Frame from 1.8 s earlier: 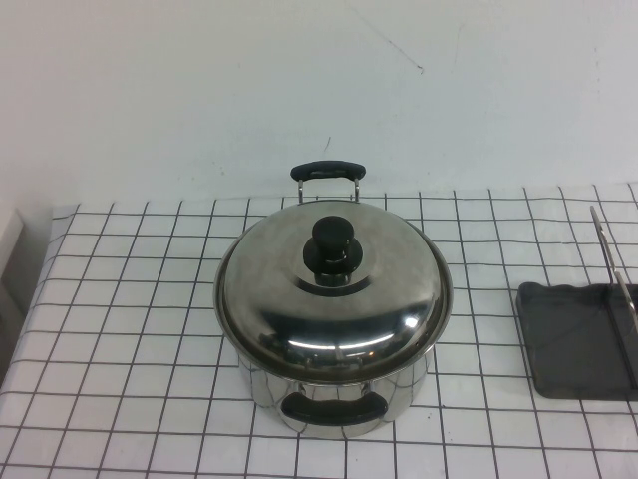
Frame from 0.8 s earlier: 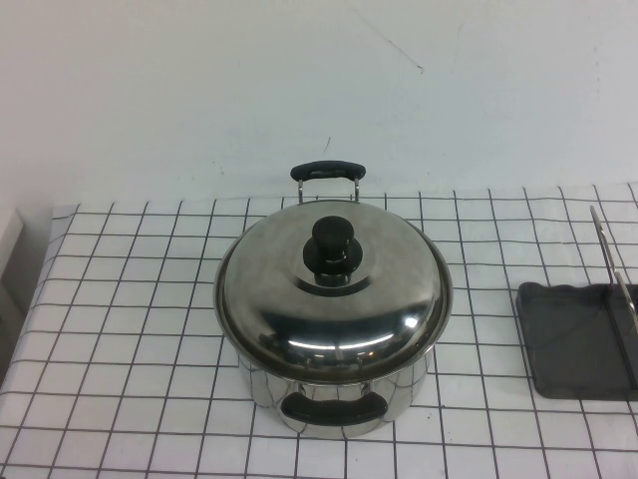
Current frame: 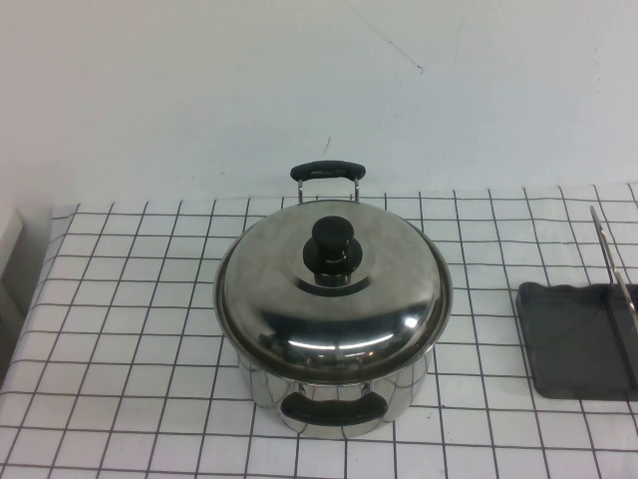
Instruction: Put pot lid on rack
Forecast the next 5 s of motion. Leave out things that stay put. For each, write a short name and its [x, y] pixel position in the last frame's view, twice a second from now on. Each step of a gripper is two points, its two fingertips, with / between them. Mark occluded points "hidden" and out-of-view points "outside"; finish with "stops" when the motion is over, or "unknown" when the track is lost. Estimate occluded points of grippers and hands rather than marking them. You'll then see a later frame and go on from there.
steel pot lid with black knob: [332, 285] [332, 285] [332, 285] [332, 285] [336, 279] [357, 243] [414, 223] [462, 257] [460, 270] [452, 258] [446, 245]
robot's left gripper: outside outside/[4, 233] [259, 177]/[328, 204] [329, 197]/[390, 222] [345, 215]/[377, 225] [337, 105]/[372, 118] [375, 121]/[400, 112] [432, 178]/[452, 177] [432, 175]/[454, 178] [412, 151]/[432, 149] [407, 147]/[426, 143]
robot's right gripper: outside outside outside outside outside outside outside outside outside outside [622, 203]/[630, 221]

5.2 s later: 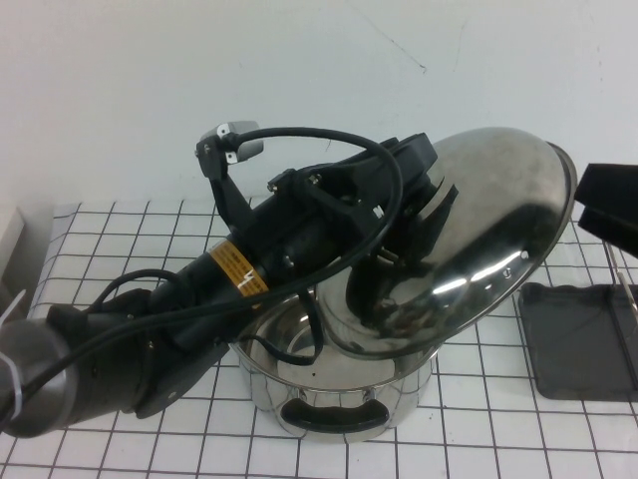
steel pot lid with black knob: [446, 243] [441, 232] [468, 205] [530, 212] [600, 228] [628, 233] [628, 231] [628, 228] [627, 234] [626, 245] [625, 249]
robot's left gripper: [406, 147]/[426, 142] [400, 140]/[418, 133] [400, 144]/[421, 138] [362, 144]/[392, 139] [311, 178]/[312, 179] [305, 269]/[305, 269] [301, 295]/[301, 295] [298, 312]/[298, 312] [296, 313]/[296, 313] [262, 255]/[262, 255] [51, 297]/[52, 297]
robot's right gripper: [581, 182]/[586, 208] [505, 147]/[509, 170] [479, 157]/[481, 161] [513, 133]/[515, 133] outside [628, 238]/[635, 235] [620, 217]/[627, 215] [595, 226]/[624, 219] [636, 241]/outside outside outside

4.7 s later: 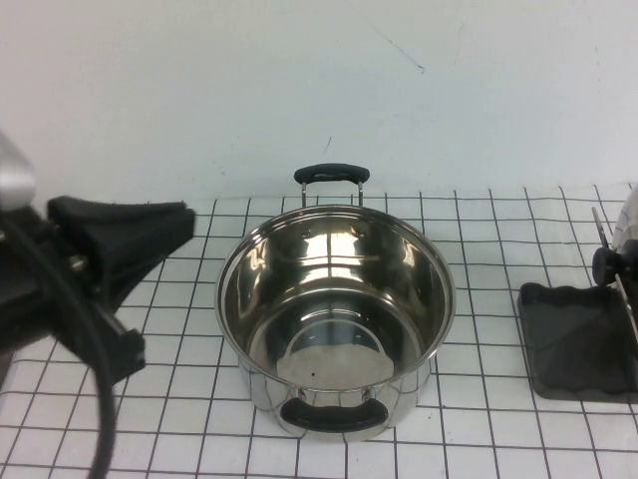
robot's left gripper: [191, 218]/[191, 218] [15, 359]/[15, 359] [105, 469]/[105, 470] outside outside outside outside outside outside outside outside

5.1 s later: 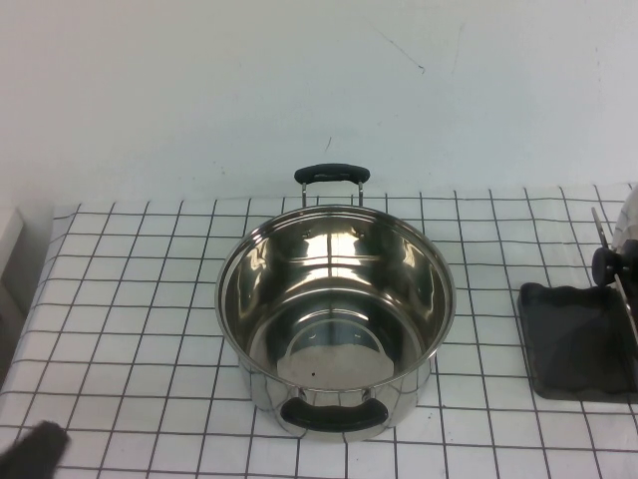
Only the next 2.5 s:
robot's left gripper: [66, 435]/[67, 435] outside outside outside outside outside

